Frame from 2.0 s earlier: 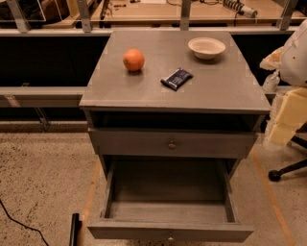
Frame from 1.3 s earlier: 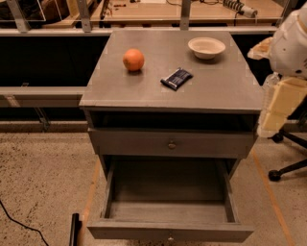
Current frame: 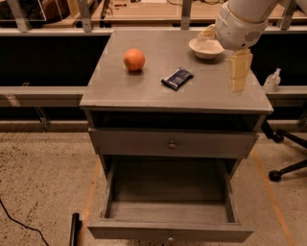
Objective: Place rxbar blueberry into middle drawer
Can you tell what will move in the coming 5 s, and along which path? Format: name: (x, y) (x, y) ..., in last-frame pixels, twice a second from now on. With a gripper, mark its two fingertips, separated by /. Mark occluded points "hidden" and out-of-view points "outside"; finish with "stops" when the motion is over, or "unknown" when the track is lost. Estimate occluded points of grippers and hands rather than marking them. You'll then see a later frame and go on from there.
robot gripper: (198, 38)/(236, 94) (201, 41)/(244, 91) (196, 47)/(245, 87) (185, 52)/(239, 81) (177, 53)/(230, 79) (170, 50)/(217, 79) (165, 60)/(202, 82) (171, 71)/(193, 85) (176, 74)/(191, 84) (174, 73)/(189, 83) (172, 73)/(187, 82)

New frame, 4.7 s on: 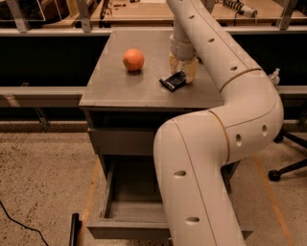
dark blue rxbar blueberry bar: (176, 81) (175, 80) (175, 80) (173, 80) (167, 79) (161, 85) (155, 98) (154, 119) (152, 139) (153, 155) (158, 163)
robot gripper: (173, 73)/(189, 83) (172, 73)/(187, 82) (172, 73)/(187, 82) (171, 72)/(185, 83) (167, 72)/(179, 86) (163, 78)/(172, 94) (158, 92)/(165, 111) (157, 111)/(163, 131) (156, 130)/(161, 151) (156, 146)/(161, 166) (159, 154)/(165, 173)

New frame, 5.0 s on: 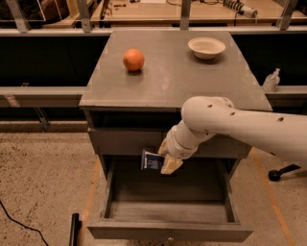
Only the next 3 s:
dark blue rxbar blueberry bar: (158, 163) (168, 173) (178, 184) (185, 193) (184, 197) (183, 201) (183, 203)
robot gripper: (159, 154)/(165, 173) (170, 164)/(174, 185) (180, 175)/(183, 196) (187, 182)/(189, 205) (188, 178)/(189, 210) (188, 175)/(189, 214) (189, 176)/(188, 210)

